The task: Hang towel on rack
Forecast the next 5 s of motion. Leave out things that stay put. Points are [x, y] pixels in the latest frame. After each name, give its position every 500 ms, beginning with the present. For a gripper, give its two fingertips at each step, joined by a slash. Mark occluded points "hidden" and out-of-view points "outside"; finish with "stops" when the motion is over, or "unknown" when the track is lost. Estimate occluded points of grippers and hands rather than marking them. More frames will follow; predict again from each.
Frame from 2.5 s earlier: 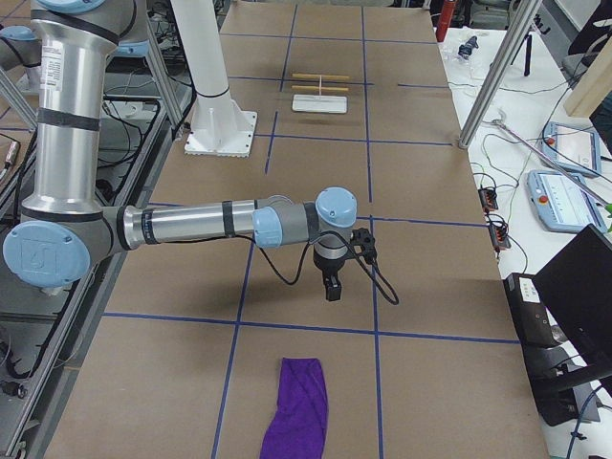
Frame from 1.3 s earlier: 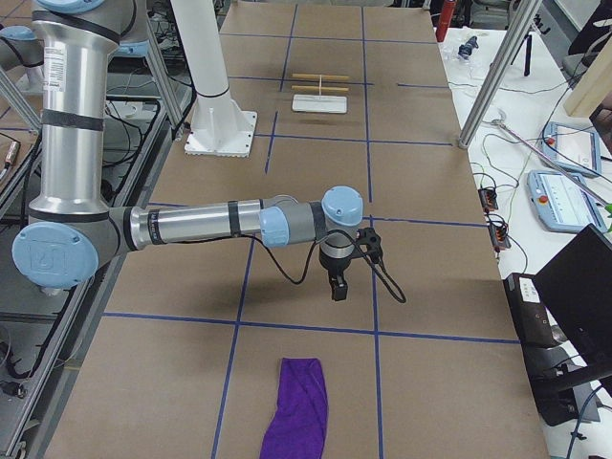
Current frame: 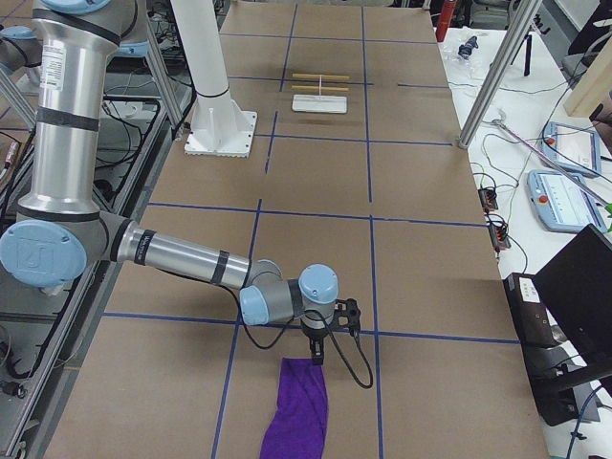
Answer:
purple towel: [297, 417] [297, 417] [297, 417] [297, 417] [306, 399] [315, 380] [323, 326] [331, 220] [333, 171] [331, 146] [330, 120]
robot's left gripper: outside/[339, 6] [343, 1]/[336, 7] [341, 3]/[334, 8] [341, 3]/[334, 8] [341, 3]/[334, 8] [340, 4]/[334, 8] [343, 19]/[341, 20] [350, 49]/[351, 47] [336, 75]/[345, 72] [327, 83]/[342, 79] [327, 85]/[346, 81]
robot's right gripper: [315, 330]/[317, 359] [307, 345]/[309, 371] [316, 349]/[318, 375] [314, 354]/[316, 379] [316, 361]/[317, 372] [325, 347]/[325, 348] [339, 277]/[340, 278] [340, 175]/[340, 176] [340, 102]/[340, 103] [332, 76]/[332, 77] [328, 68]/[328, 69]

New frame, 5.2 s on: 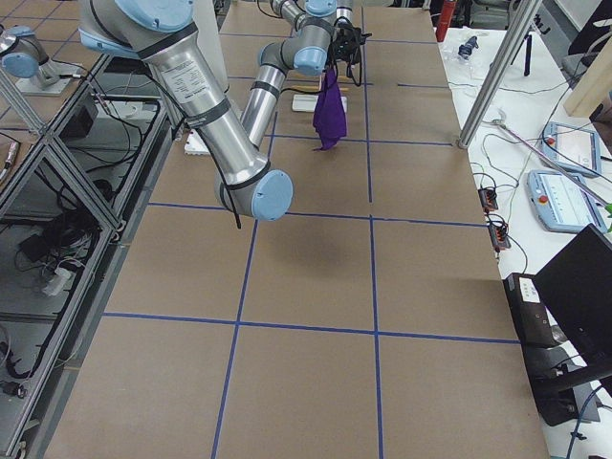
purple towel: [329, 111] [329, 110] [329, 110] [329, 109] [322, 105] hidden hidden hidden [323, 92] stops
robot's left gripper: [326, 87]/[345, 83] [329, 90]/[338, 88] [333, 90]/[333, 90] [329, 86]/[329, 86] [313, 72]/[313, 72] [320, 59]/[320, 59] [324, 61]/[324, 61] [324, 63]/[321, 62] [334, 55]/[326, 55] [348, 38]/[341, 43] [356, 2]/[349, 10]
robot's right gripper: [328, 66]/[327, 67] [327, 63]/[327, 64] [328, 63]/[327, 65] [326, 60]/[322, 78] [333, 73]/[326, 98] [335, 80]/[328, 105] [337, 83]/[330, 108] [343, 109]/[336, 133] [351, 163]/[348, 188] [350, 233]/[353, 260] [346, 280]/[352, 310]

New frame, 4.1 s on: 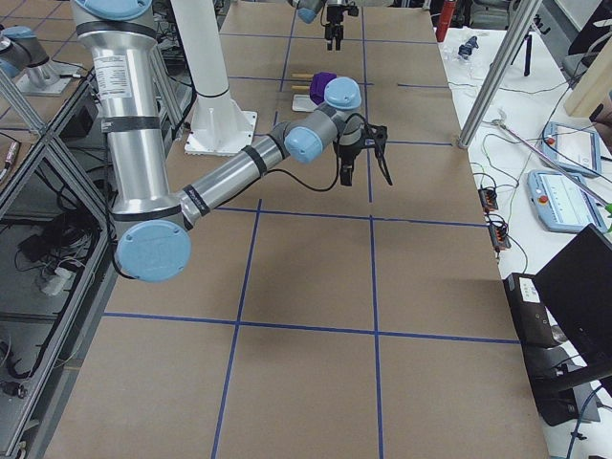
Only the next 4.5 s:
robot's left gripper: [336, 53]/[329, 54] [349, 34]/[342, 39] outside/[348, 8] outside outside/[335, 1] outside/[335, 4] outside/[338, 4] stops
robot's right gripper: [351, 172]/[349, 196] [350, 242]/[354, 270] [345, 281]/[352, 312] [343, 281]/[350, 311] [341, 280]/[349, 310] [351, 275]/[360, 305] [354, 273]/[363, 304] [354, 271]/[363, 302] [345, 276]/[354, 307] [344, 280]/[351, 311]

